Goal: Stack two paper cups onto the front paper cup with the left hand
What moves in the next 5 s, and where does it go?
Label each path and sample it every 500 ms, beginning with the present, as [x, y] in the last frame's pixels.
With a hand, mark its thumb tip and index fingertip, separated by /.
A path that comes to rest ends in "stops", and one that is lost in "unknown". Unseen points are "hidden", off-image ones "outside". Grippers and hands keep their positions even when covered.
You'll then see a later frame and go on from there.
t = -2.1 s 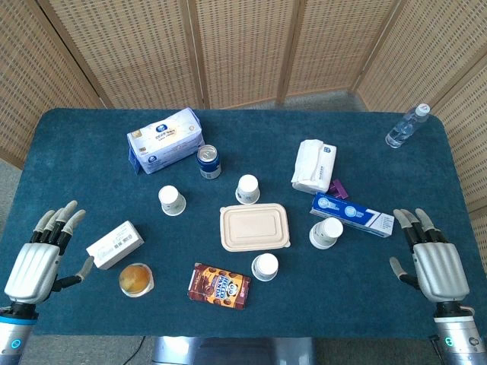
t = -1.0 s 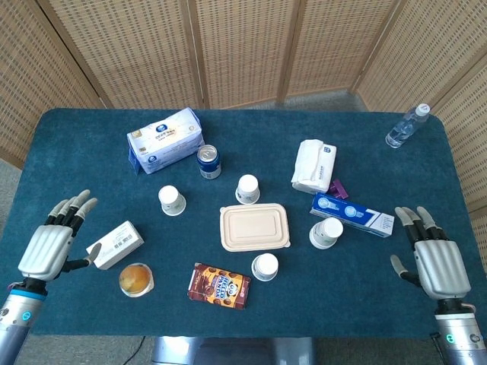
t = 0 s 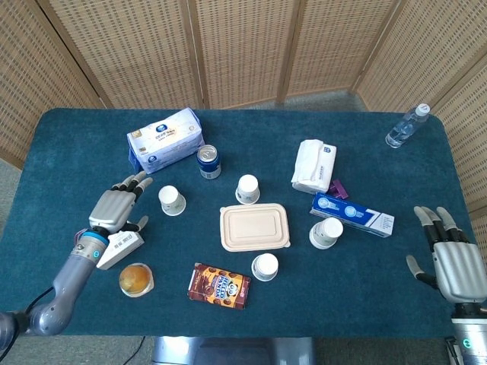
white paper cup: [172, 201] [172, 201] [173, 201] [174, 198] [192, 214] [222, 236] [251, 255] [263, 262] [264, 262] [264, 262] [266, 265]
left robot hand: [146, 217]/[151, 179] [169, 209]/[174, 174] [172, 211]/[178, 189] [170, 208]/[177, 186] [187, 223]/[198, 200] [217, 245]/[231, 222] [245, 263]/[261, 242] [258, 270]/[274, 250] [260, 270]/[276, 251] [260, 270]/[277, 251] [261, 272]/[282, 248]
right robot hand: [409, 257]/[416, 208] [419, 259]/[428, 209] [421, 259]/[431, 209] [415, 257]/[424, 208] [415, 255]/[424, 205] [417, 255]/[425, 205] [421, 257]/[431, 208] [428, 260]/[440, 210] [433, 261]/[447, 210] [435, 260]/[449, 210] [437, 261]/[452, 211]

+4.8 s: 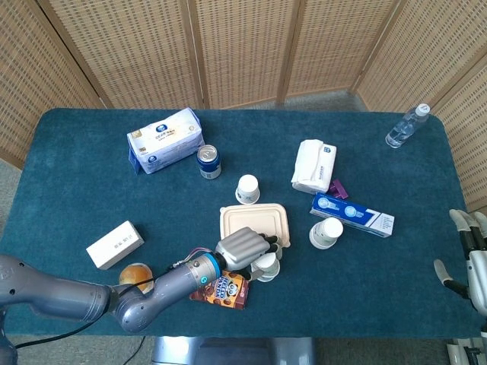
white paper cup: [247, 189] [247, 189] [247, 189] [247, 189] [247, 189] [247, 189] [247, 189] [247, 191] [246, 191] [246, 190] [258, 203]
left robot hand: [263, 272]/[279, 252] [258, 271]/[286, 240] [227, 242]/[250, 208] [220, 219]/[239, 184] [233, 207]/[251, 173] [244, 206]/[261, 174] [245, 204]/[259, 176] [246, 201]/[257, 179] [245, 199]/[254, 178] [244, 197]/[253, 176] [253, 210]/[264, 188]
right robot hand: [437, 261]/[451, 211] [438, 261]/[453, 211] [433, 260]/[447, 210] [433, 259]/[447, 210] [441, 261]/[457, 211] [450, 263]/[469, 213] [454, 264]/[474, 214] [458, 265]/[479, 214] [458, 265]/[479, 214] [452, 263]/[471, 213] [449, 262]/[468, 212]

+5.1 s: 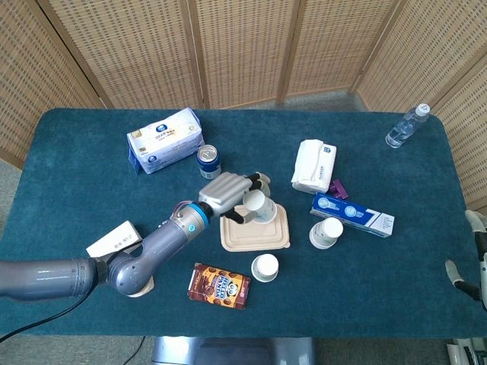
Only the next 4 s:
white paper cup: [260, 207] [274, 235] [278, 256] [268, 259] [265, 260] [265, 264] stops
left robot hand: [255, 214]/[267, 191] [269, 243]/[284, 220] [273, 262]/[290, 241] [263, 265]/[280, 245] [260, 265]/[277, 246] [259, 266]/[284, 242] [253, 253]/[282, 220] [222, 242]/[247, 205] [177, 229]/[193, 186]
right robot hand: [448, 262]/[467, 211] [456, 264]/[477, 214] [459, 265]/[481, 215] [456, 265]/[478, 215] [459, 266]/[481, 216] [463, 267]/[485, 217] [460, 264]/[482, 214] [450, 258]/[471, 208] [435, 251]/[447, 202]

